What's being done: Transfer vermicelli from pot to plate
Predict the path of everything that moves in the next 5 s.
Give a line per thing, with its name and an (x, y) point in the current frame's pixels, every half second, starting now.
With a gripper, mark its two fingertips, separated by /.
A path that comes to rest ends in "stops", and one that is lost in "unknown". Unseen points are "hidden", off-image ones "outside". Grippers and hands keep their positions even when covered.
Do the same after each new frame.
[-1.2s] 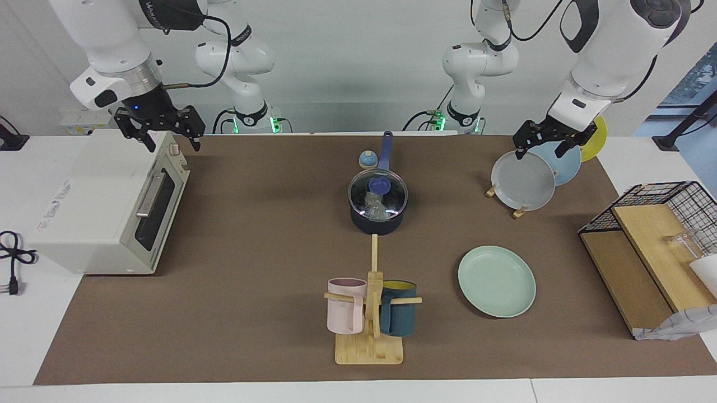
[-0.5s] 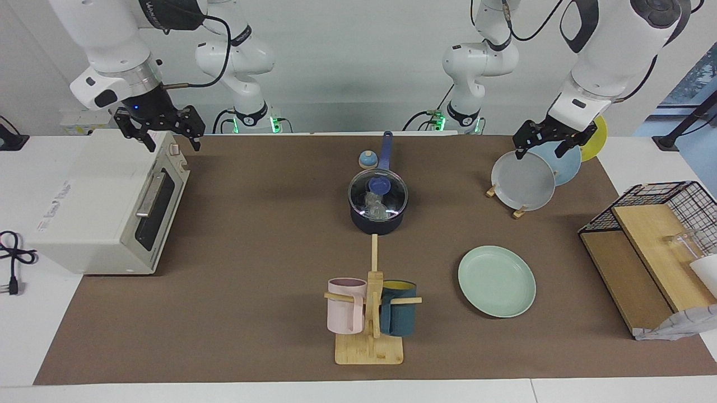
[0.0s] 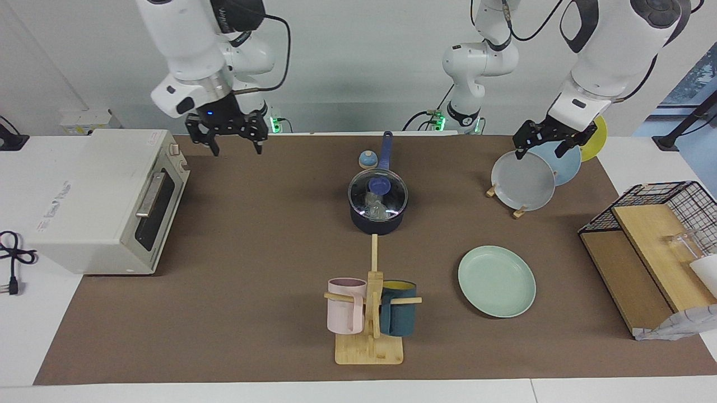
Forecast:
glass lid with blue knob: (378, 194) (378, 194) (378, 194) (378, 194) (378, 194) (378, 194) (365, 199) (313, 222) (259, 238) (239, 238) (242, 236)
robot's left gripper: (521, 156)/(558, 154) (521, 156)/(558, 154) (521, 156)/(558, 154) (521, 156)/(558, 154) (522, 156)/(558, 154) (522, 157)/(559, 154) (523, 157)/(559, 155) (493, 160)/(531, 160) (384, 186)/(416, 187) (364, 204)/(393, 204) (361, 208)/(389, 209)
robot's right gripper: (219, 153)/(258, 152) (323, 172)/(358, 174) (367, 181)/(400, 183) (366, 188)/(397, 189) (367, 188)/(392, 189) (369, 189)/(390, 190) (361, 190)/(383, 190) (309, 215)/(333, 213) (241, 232)/(266, 228) (226, 236)/(248, 232) (227, 231)/(255, 226)

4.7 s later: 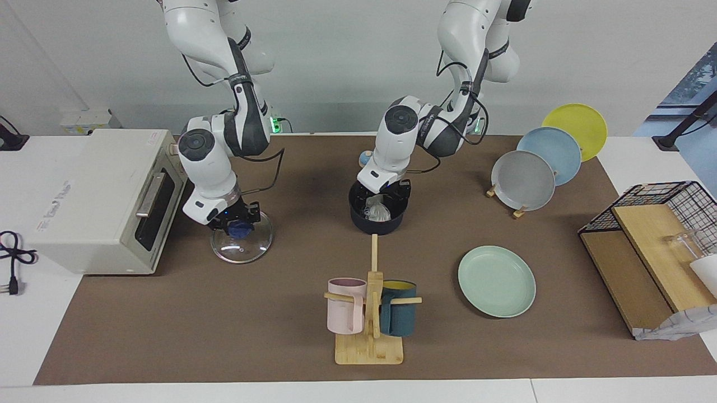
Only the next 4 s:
white vermicelli bundle: (376, 207) (378, 208) (384, 205) (422, 191) (494, 233) (498, 271) (496, 283) stops
robot's left gripper: (364, 205)/(393, 205) (364, 210)/(386, 210) (380, 207)/(386, 207) (422, 182)/(428, 181) (502, 224)/(508, 224) (501, 267)/(507, 267) (499, 278)/(505, 279) (506, 260)/(537, 261) (539, 183)/(576, 182)
robot's right gripper: (230, 233)/(252, 229) (223, 230)/(255, 224) (185, 202)/(224, 198) (161, 162)/(203, 159) (173, 148)/(214, 147) (171, 144)/(210, 143) (163, 149)/(204, 150) stops

